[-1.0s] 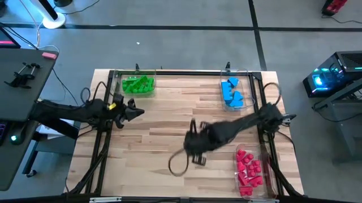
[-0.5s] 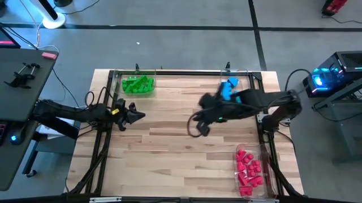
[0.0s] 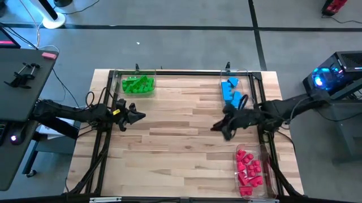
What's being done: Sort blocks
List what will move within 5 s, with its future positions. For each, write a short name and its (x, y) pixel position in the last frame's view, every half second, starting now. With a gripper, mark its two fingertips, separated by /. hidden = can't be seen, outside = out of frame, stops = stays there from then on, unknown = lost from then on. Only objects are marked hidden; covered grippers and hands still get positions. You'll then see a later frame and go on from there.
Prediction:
robot's left gripper: (146, 116)/(146, 116) (146, 116)/(146, 116) (146, 116)/(146, 116) (146, 116)/(146, 116) (143, 115)/(143, 115) (139, 112)/(139, 112) (140, 114)/(140, 114) stops
robot's right gripper: (213, 126)/(213, 126) (223, 112)/(223, 112) (226, 112)/(226, 112) (223, 122)/(223, 122) (227, 119)/(227, 119) stops

